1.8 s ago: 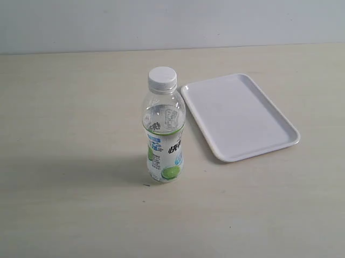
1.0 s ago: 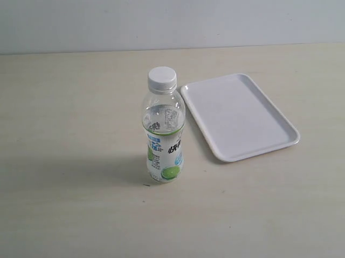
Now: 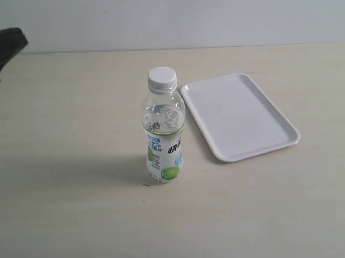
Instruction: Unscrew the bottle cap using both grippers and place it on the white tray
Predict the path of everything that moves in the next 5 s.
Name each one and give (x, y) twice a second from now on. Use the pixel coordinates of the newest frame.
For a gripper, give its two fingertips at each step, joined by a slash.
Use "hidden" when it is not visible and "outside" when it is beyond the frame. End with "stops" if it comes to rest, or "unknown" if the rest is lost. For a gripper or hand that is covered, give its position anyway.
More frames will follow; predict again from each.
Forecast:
robot's left gripper: (28, 37)/(29, 37) (87, 121)/(87, 122) (113, 141)/(116, 149) (134, 132)/(146, 168) (142, 122)/(155, 155) (145, 128)/(157, 164) (155, 132)/(166, 166) (174, 135)/(184, 163) stops
robot's right gripper: outside outside outside outside outside outside outside outside outside outside (187, 44)/(213, 41)

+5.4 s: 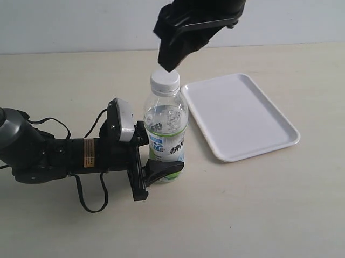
robot's right gripper: (161, 70)/(187, 52) (146, 75)/(177, 61) (145, 75)/(177, 61) (145, 77)/(177, 64) (145, 84)/(175, 72) (147, 83)/(170, 74) (152, 87)/(162, 69) (157, 90)/(154, 68) (147, 92)/(146, 66) (139, 66)/(155, 44) (148, 62)/(184, 51)

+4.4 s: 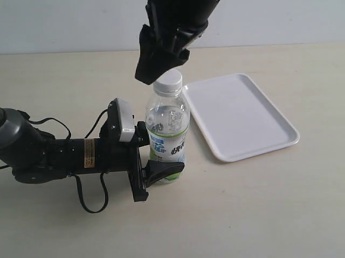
robot's right gripper: (141, 79)/(151, 54) (148, 58)/(183, 48) (140, 66)/(176, 57) (156, 74)/(193, 63) (149, 84)/(184, 74) (152, 85)/(179, 76) (154, 87)/(175, 76) (169, 94)/(163, 69) (173, 93)/(165, 69) (172, 95)/(163, 66) (168, 92)/(162, 53)

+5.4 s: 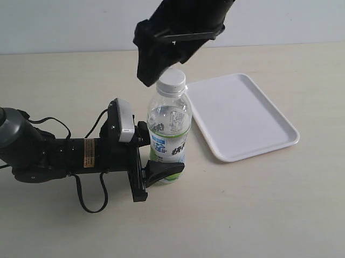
white bottle cap: (171, 81) (171, 82) (170, 82) (170, 82) (170, 82) (171, 81) (172, 80) (170, 78) (172, 62) (196, 68) (225, 80)
robot's right gripper: (143, 79)/(178, 63) (142, 83)/(183, 77) (150, 82)/(177, 78) (145, 83)/(182, 78) (147, 85)/(183, 79) (151, 85)/(179, 80) (155, 90)/(171, 75) (164, 96)/(160, 72) (169, 81)/(166, 56) (191, 43)/(199, 20) (247, 66)/(263, 53)

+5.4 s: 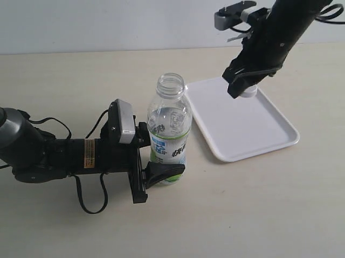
white bottle cap: (248, 90) (237, 106) (231, 116) stops
robot's left gripper: (179, 138)/(186, 168) (179, 138)/(186, 168) (179, 138)/(186, 168) (179, 138)/(186, 168) (178, 138)/(186, 168) (177, 133)/(187, 169) (165, 120)/(177, 162) (138, 115)/(146, 152) (120, 128)/(122, 159) (120, 130)/(120, 130) (84, 90)/(84, 90)
robot's right gripper: (228, 96)/(243, 87) (218, 123)/(232, 115) (216, 120)/(230, 112) (214, 120)/(232, 110) (212, 110)/(234, 100) (220, 58)/(247, 47) (241, 31)/(272, 17) (244, 25)/(275, 11) outside outside outside

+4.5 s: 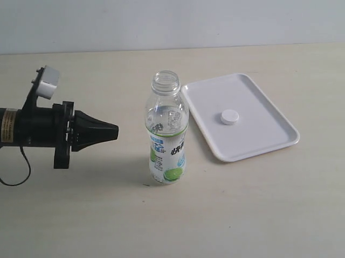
robot's left gripper: (120, 130)/(120, 130) (84, 90)/(84, 90) (38, 91)/(38, 91) (31, 90)/(32, 90) (31, 90)/(32, 90) (31, 90)/(32, 90) (31, 90)/(32, 90) (31, 90)/(32, 90) (27, 89)/(27, 89) outside outside

